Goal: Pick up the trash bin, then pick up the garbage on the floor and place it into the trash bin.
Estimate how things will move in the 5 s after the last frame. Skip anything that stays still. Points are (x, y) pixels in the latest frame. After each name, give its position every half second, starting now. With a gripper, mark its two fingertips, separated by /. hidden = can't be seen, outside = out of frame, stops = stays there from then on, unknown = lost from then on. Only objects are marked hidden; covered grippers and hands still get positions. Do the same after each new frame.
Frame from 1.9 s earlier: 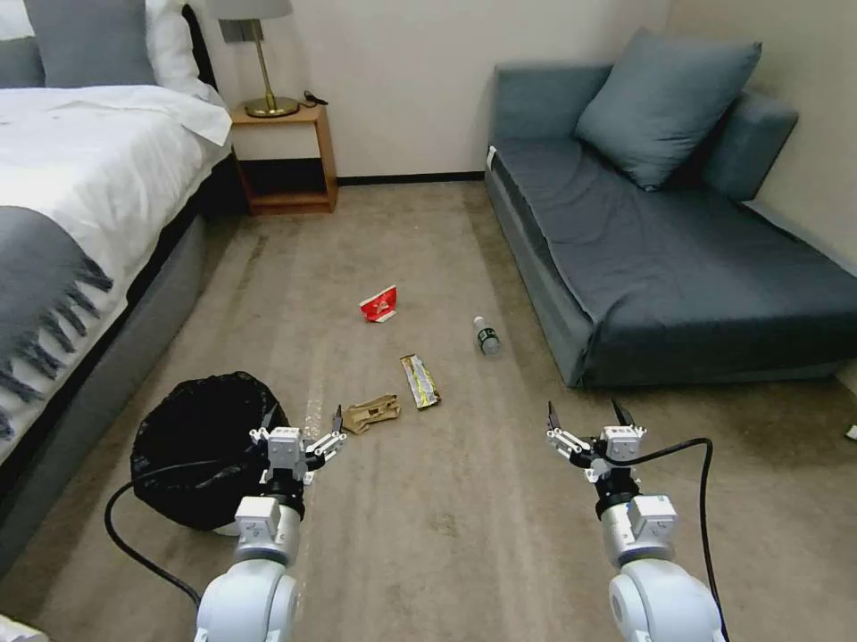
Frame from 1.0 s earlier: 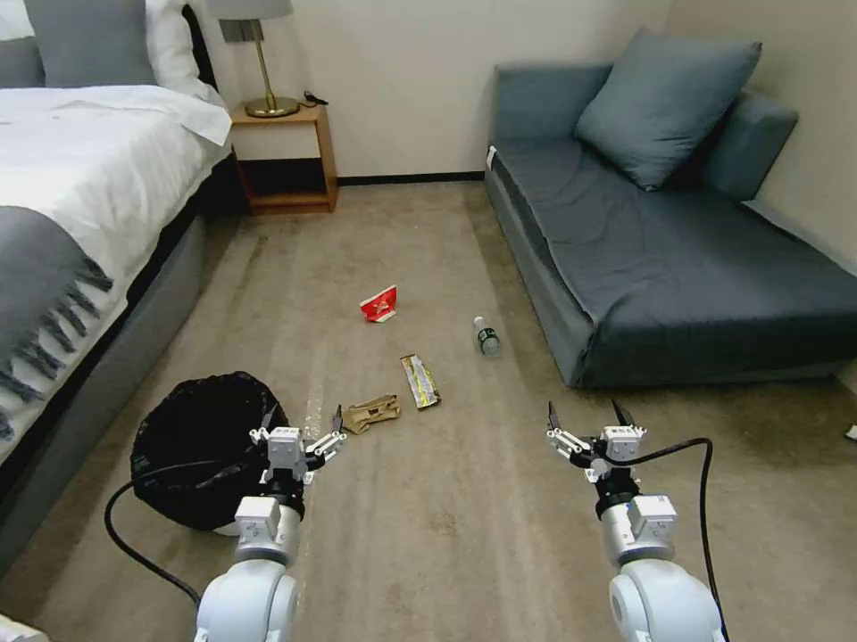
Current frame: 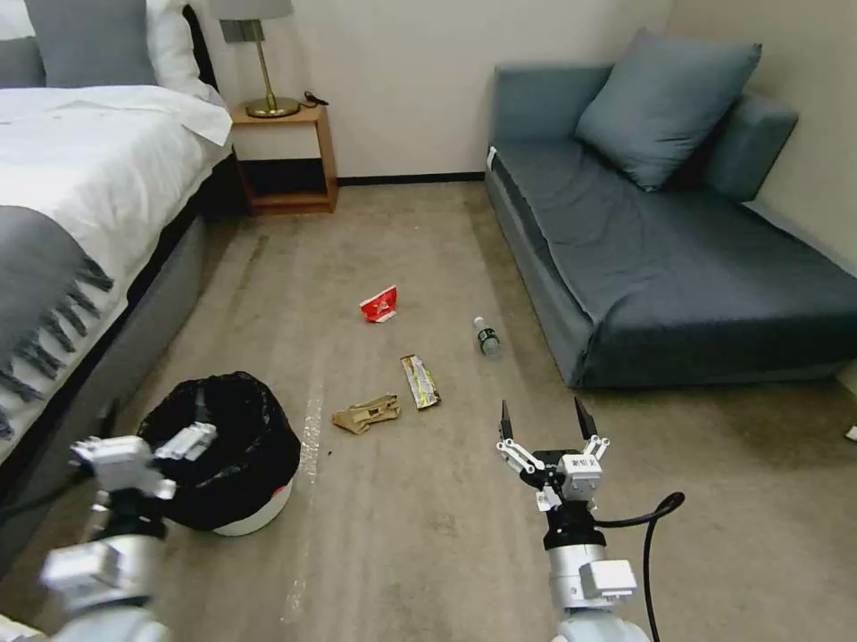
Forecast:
trash bin with black liner: (216, 453) (216, 453) (216, 453) (216, 453) (215, 453) (214, 451) (204, 415) (209, 439) (198, 446) (194, 449) (195, 461)
brown paper wrapper: (367, 413) (367, 413) (367, 413) (367, 413) (367, 413) (367, 413) (367, 413) (367, 413) (363, 442) (357, 488) (348, 542)
yellow and silver snack wrapper: (420, 381) (420, 381) (420, 381) (420, 381) (420, 381) (420, 381) (420, 381) (420, 381) (420, 405) (419, 444) (418, 490)
plastic bottle with green label: (487, 337) (487, 337) (487, 337) (487, 337) (487, 337) (487, 337) (487, 337) (487, 337) (490, 356) (495, 388) (501, 425)
red and white wrapper: (379, 305) (379, 305) (379, 305) (379, 305) (379, 305) (379, 305) (379, 305) (379, 305) (377, 321) (373, 347) (368, 377)
robot's left gripper: (110, 402)/(194, 391) (88, 396)/(157, 392) (80, 412)/(144, 404) (105, 423)/(163, 416) (138, 437)/(165, 434) (151, 442)/(157, 441) (145, 398)/(147, 398) (153, 413)/(155, 413) (138, 425)/(140, 425) (135, 425)/(138, 425) (138, 441)/(140, 440)
robot's right gripper: (579, 402)/(508, 404) (589, 402)/(518, 402) (593, 405)/(522, 403) (590, 408)/(520, 406) (595, 408)/(524, 405) (598, 408)/(527, 405) (582, 409)/(512, 411) (560, 412)/(494, 420) (556, 417)/(492, 427) (553, 419)/(489, 430) (502, 447)/(445, 473)

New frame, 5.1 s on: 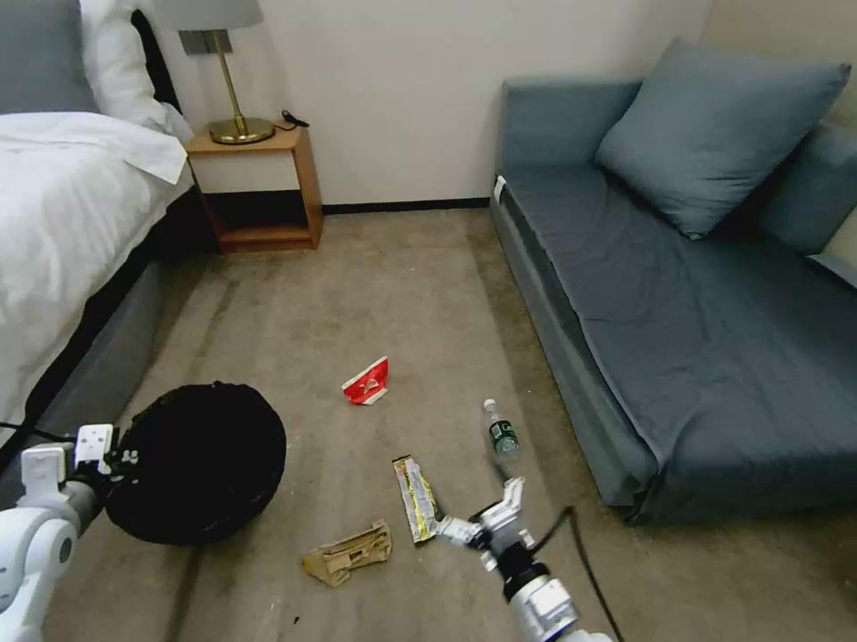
trash bin with black liner: (195, 464) (193, 495) (188, 487) (183, 479) (179, 481) (176, 486) (180, 481) (187, 482) (188, 480) (178, 479) (161, 479)
brown paper wrapper: (347, 552) (348, 547) (348, 547) (348, 547) (345, 496) (340, 433) (264, 418) (164, 432) (173, 420) (187, 438) (204, 477)
robot's left gripper: (137, 445)/(140, 445) (132, 472)/(134, 472) (123, 458)/(125, 458) (120, 454)/(123, 454) (119, 458)/(122, 458) (109, 460)/(112, 460) (108, 459)/(111, 459) (125, 456)/(128, 456) (123, 456)/(126, 456) (111, 455)/(114, 454) (75, 461)/(78, 461)
robot's right gripper: (485, 459)/(431, 490) (403, 490)/(371, 541) (356, 509)/(337, 564) (353, 529)/(345, 562) (350, 532)/(349, 532) (378, 442)/(378, 442) (291, 398)/(291, 399) (147, 437)/(147, 437) (166, 415)/(135, 438) (243, 382)/(177, 430) (404, 435)/(365, 476)

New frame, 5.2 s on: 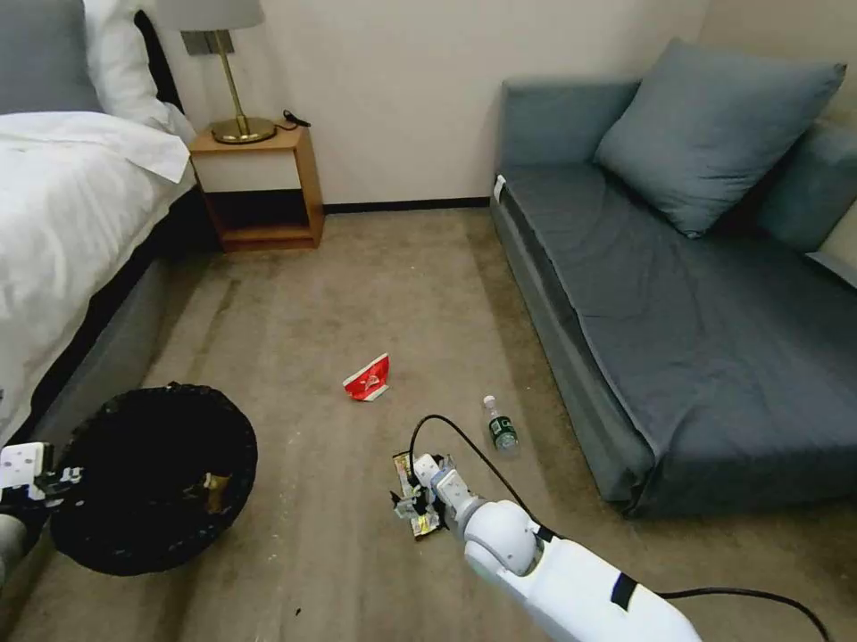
trash bin with black liner: (154, 479) (162, 481) (165, 481) (164, 482) (164, 484) (165, 486) (171, 488) stops
brown paper wrapper: (210, 492) (216, 495) (219, 496) (219, 496) (220, 498) (221, 499) (225, 499) hidden hidden (232, 498) (232, 499)
yellow and silver snack wrapper: (419, 495) (419, 495) (418, 495) (406, 482) (381, 447) (356, 411) (250, 401) (166, 412) (169, 455) (186, 487) (189, 494)
robot's left gripper: (83, 459)/(85, 458) (95, 461)/(98, 460) (93, 458)/(95, 457) (93, 459)/(96, 458) (92, 463)/(95, 462) (95, 467)/(97, 466) (104, 468)/(106, 467) stops
robot's right gripper: (429, 456)/(391, 491) (440, 483)/(402, 510) (430, 492)/(405, 509) (424, 504)/(420, 506) (414, 462)/(414, 462) (355, 414)/(355, 414) (256, 418)/(256, 418) (179, 435)/(179, 435) (176, 422)/(141, 450) (268, 353)/(206, 396) (415, 370)/(365, 400)

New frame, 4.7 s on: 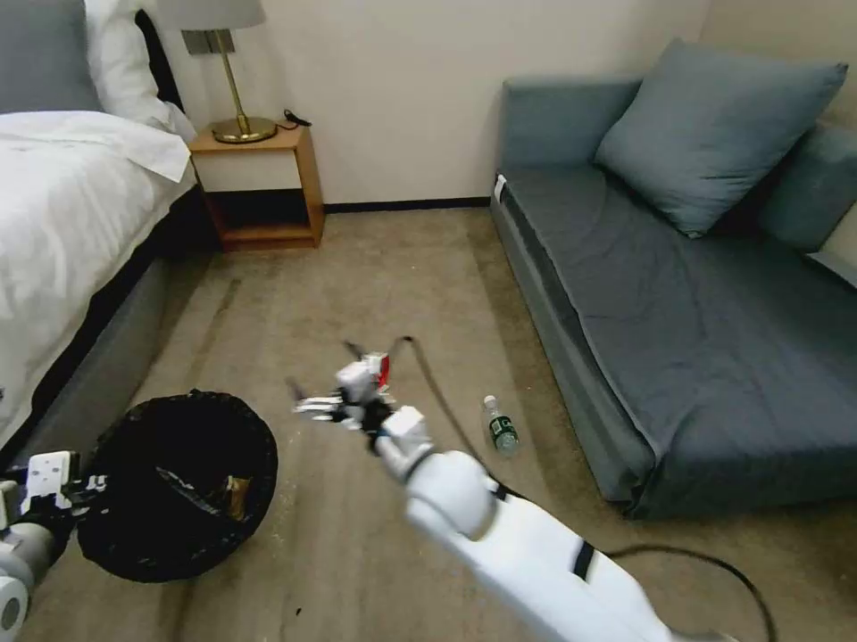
plastic bottle with green label: (501, 427) (502, 433) (502, 437) hidden hidden hidden (517, 514) (517, 511) (414, 407) (227, 398) (159, 429)
red and white wrapper: (368, 380) (367, 385) (365, 396) (362, 417) (358, 438) (356, 451) stops
robot's right gripper: (354, 343)/(300, 378) (432, 379)/(381, 406) (437, 396)/(387, 422) (441, 411)/(393, 437) (505, 459)/(457, 471) (524, 499)/(477, 508) (532, 515)/(496, 523) (520, 514)/(506, 517) (405, 405)/(393, 409) (225, 397)/(209, 407) (167, 431)/(148, 442)

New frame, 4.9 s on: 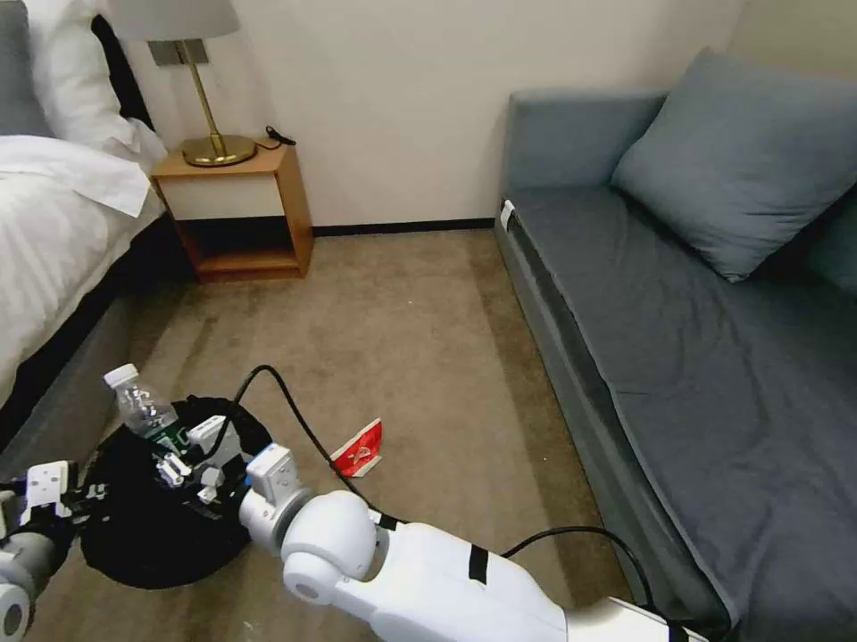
trash bin with black liner: (179, 492) (181, 492) (181, 490) (178, 488) (171, 482) (167, 478) (166, 479) (166, 483) (167, 485) stops
yellow and silver snack wrapper: (190, 500) (191, 500) (157, 504) (154, 500) (148, 495) (144, 492) (143, 492) (143, 495) (144, 498) stops
plastic bottle with green label: (158, 427) (165, 436) (201, 492) (200, 502) (193, 497) (189, 493) (189, 493) (189, 496) (189, 499) stops
red and white wrapper: (356, 451) (356, 451) (356, 451) (356, 451) (353, 478) (347, 527) (341, 576) stops
robot's left gripper: (108, 476)/(111, 475) (111, 474)/(114, 473) (109, 471)/(111, 471) (107, 470)/(110, 469) (102, 470)/(105, 470) (95, 460)/(98, 459) (93, 461)/(96, 460) (94, 468)/(97, 468) (91, 471)/(94, 470) stops
robot's right gripper: (171, 427)/(153, 439) (194, 424)/(144, 455) (252, 387)/(184, 428) (381, 368)/(322, 398) (413, 396)/(357, 426) (404, 409)/(350, 440) (400, 449)/(361, 495) (371, 487)/(359, 545) (341, 515)/(342, 576) (332, 543)/(336, 588) (333, 570)/(334, 579)

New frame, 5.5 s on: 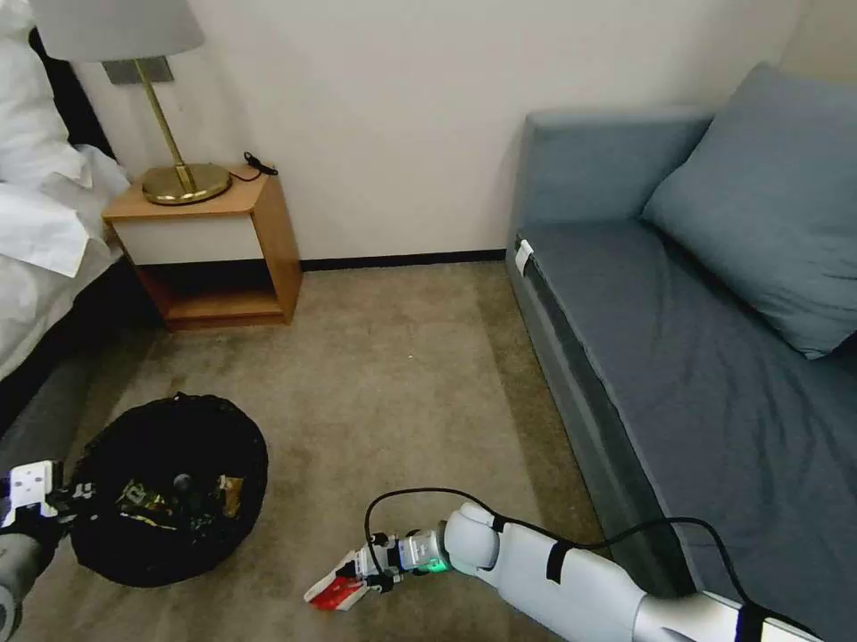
trash bin with black liner: (169, 491) (171, 487) (175, 484) (180, 491) (180, 488) (179, 484) (178, 479) (174, 480) (166, 482) (144, 487) (154, 500)
brown paper wrapper: (228, 496) (230, 494) (233, 490) (237, 495) (238, 492) (238, 487) (237, 481) (235, 481) (226, 479) (201, 471) (208, 483)
yellow and silver snack wrapper: (146, 504) (149, 500) (153, 496) (158, 504) (158, 502) (156, 497) (154, 492) (152, 494) (147, 498) (137, 516) (147, 531)
plastic bottle with green label: (191, 506) (194, 502) (198, 499) (203, 506) (202, 502) (199, 495) (197, 488) (195, 490) (189, 491) (176, 497) (185, 511)
red and white wrapper: (341, 579) (336, 566) (348, 433) (218, 408) (190, 434) (187, 474) (185, 514) (183, 514) (178, 514) (164, 510) (174, 519)
robot's left gripper: (97, 474)/(99, 473) (100, 470)/(103, 469) (102, 467)/(104, 467) (111, 473)/(113, 472) (116, 466)/(118, 465) (114, 466)/(116, 466) (107, 462)/(109, 462) (107, 463)/(109, 463) (99, 469)/(101, 468) (73, 510)/(75, 508) (80, 517)/(90, 508)
robot's right gripper: (339, 573)/(339, 573) (337, 561)/(337, 561) (359, 445)/(359, 446) (236, 384)/(236, 385) (168, 412)/(168, 413) (185, 394)/(164, 429) (382, 320)/(332, 361) (524, 366)/(464, 385) (544, 398)/(477, 418) stops

